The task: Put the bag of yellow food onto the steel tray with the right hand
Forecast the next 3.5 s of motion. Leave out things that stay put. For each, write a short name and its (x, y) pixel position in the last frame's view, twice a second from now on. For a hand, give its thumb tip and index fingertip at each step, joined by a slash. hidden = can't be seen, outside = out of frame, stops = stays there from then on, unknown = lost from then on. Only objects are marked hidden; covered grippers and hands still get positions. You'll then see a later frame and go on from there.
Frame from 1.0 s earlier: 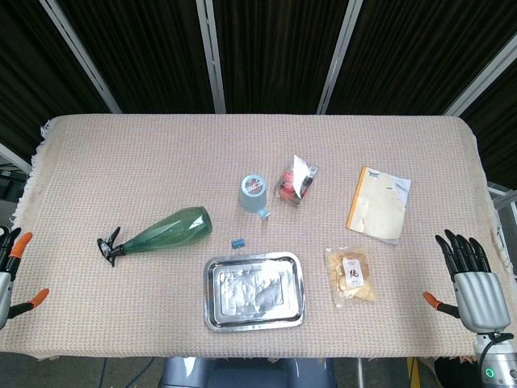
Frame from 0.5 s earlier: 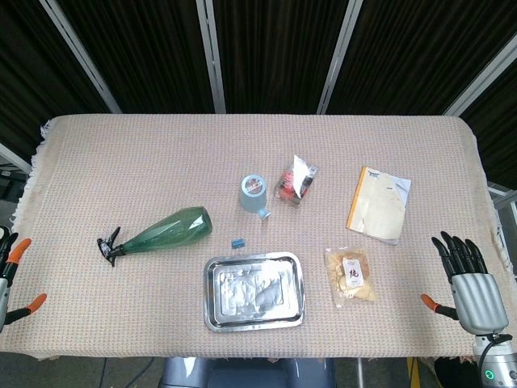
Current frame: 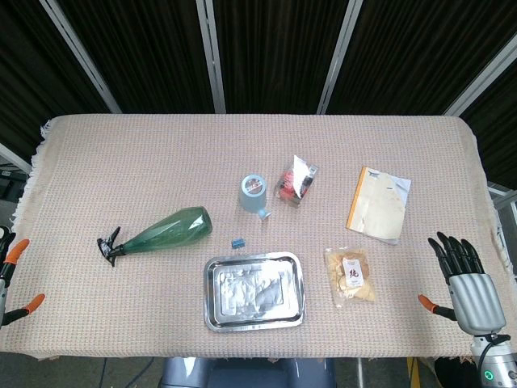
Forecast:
bag of yellow food: (350, 276) (350, 276) (350, 276) (350, 276) (350, 277) (342, 281) (299, 283) (266, 288)
right robot hand: (418, 296)/(428, 238) (396, 295)/(395, 237) (367, 300)/(350, 247) (358, 304)/(335, 254) (352, 302)/(331, 258) (338, 296)/(327, 270) (298, 296)/(284, 270) (271, 298)/(248, 261)

